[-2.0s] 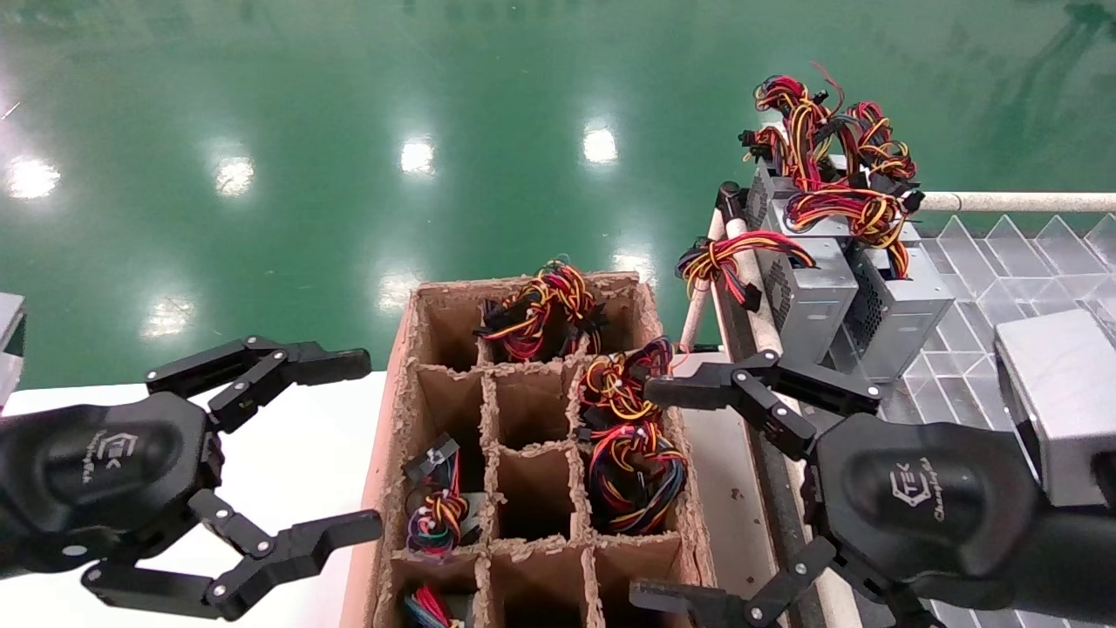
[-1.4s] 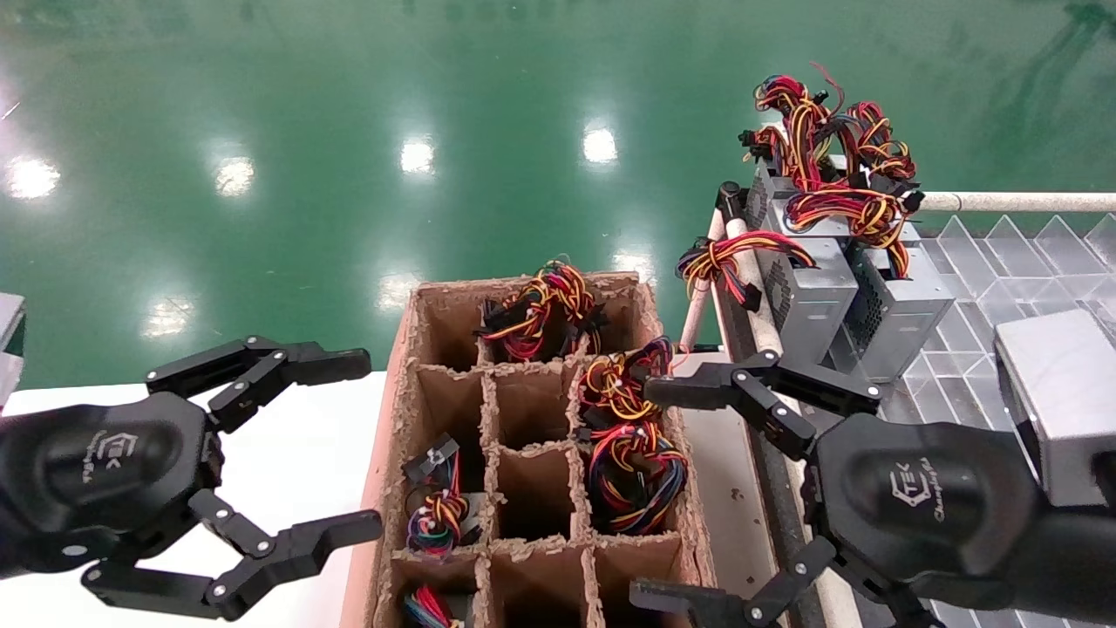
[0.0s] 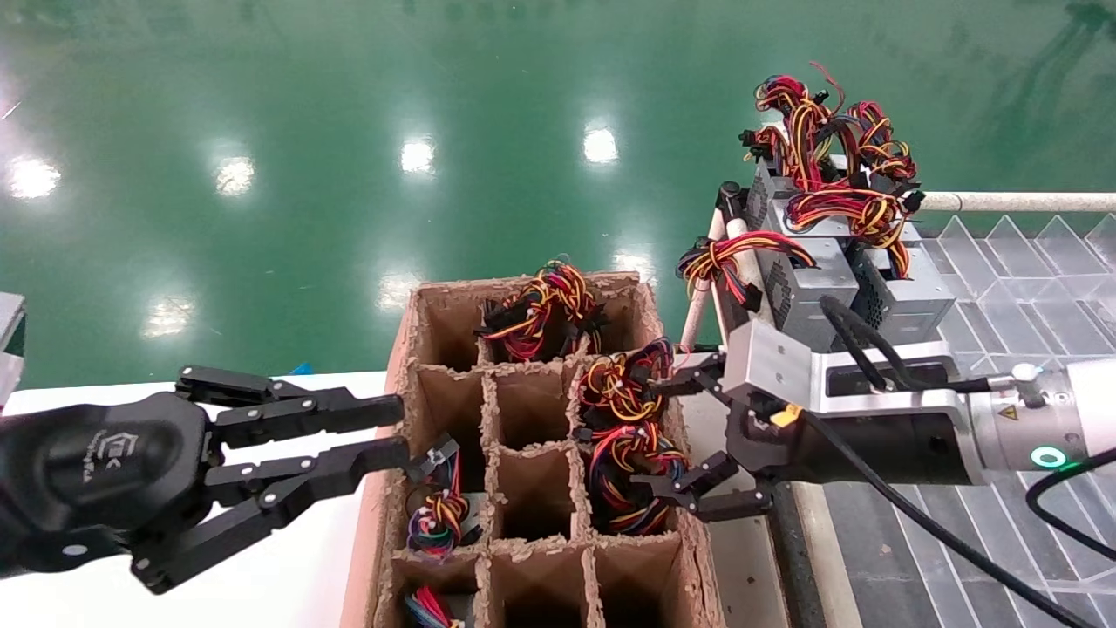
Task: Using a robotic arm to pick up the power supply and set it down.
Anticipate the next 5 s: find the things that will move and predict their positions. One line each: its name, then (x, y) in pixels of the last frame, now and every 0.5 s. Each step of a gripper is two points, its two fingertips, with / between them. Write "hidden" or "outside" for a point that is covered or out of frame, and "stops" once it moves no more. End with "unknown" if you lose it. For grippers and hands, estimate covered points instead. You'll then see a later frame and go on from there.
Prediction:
grey power supply with cables: (628, 495) (628, 495) (626, 493) (673, 446) (763, 363) (854, 279) (936, 257) (1008, 288) (1047, 323) (984, 332) (979, 322)
robot's left gripper: (401, 448)/(396, 397) (403, 427)/(401, 415) stops
robot's right gripper: (653, 486)/(666, 409) (657, 491)/(663, 441) (648, 478)/(651, 460) (640, 398)/(643, 386) (750, 163)/(754, 147) (948, 15)/outside outside outside outside outside outside

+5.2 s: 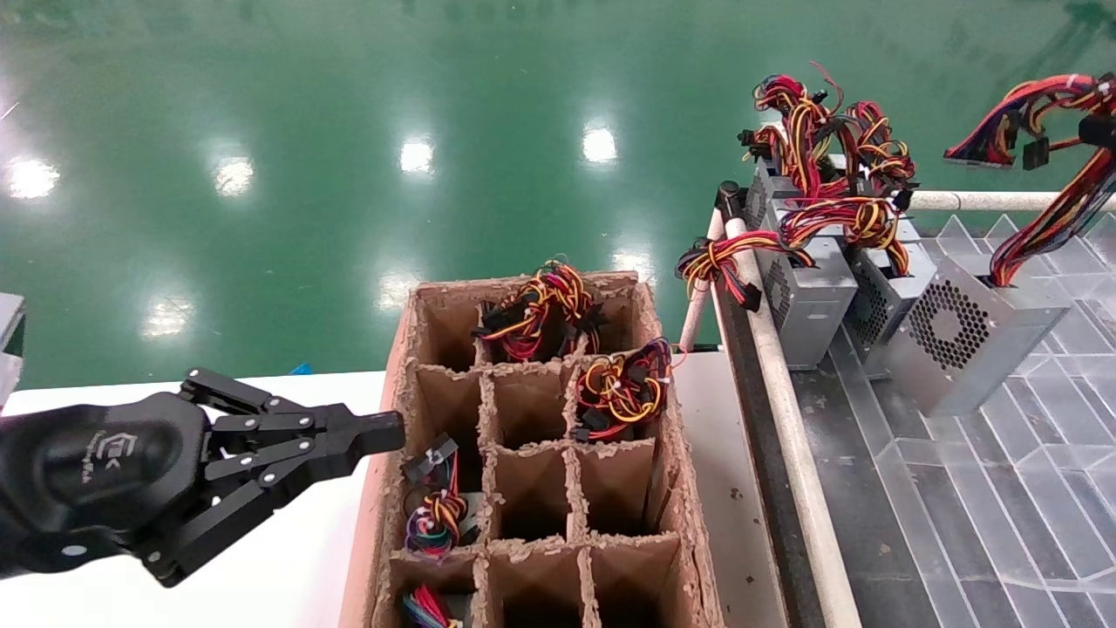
grey power supply with cables: (976, 318) (955, 329) (934, 341) (935, 349) (943, 353) stops
robot's left gripper: (402, 425)/(402, 417) (402, 425)/(402, 417) (402, 425)/(402, 417) (402, 425)/(402, 417) (402, 425)/(402, 417) (402, 425)/(402, 417) (402, 425)/(402, 417) (403, 428)/(401, 415) (401, 449)/(396, 396) (390, 486)/(380, 371) (376, 510)/(366, 357)
robot's right gripper: outside (1063, 147)/(1073, 141) (1013, 213)/(1022, 208) (1013, 229)/(1022, 224) (1049, 195)/(1075, 182) (1014, 174)/(1073, 138) (899, 248)/(962, 192) (797, 330)/(844, 257) (721, 428)/(749, 327) (672, 567)/(679, 414) (665, 607)/(666, 437)

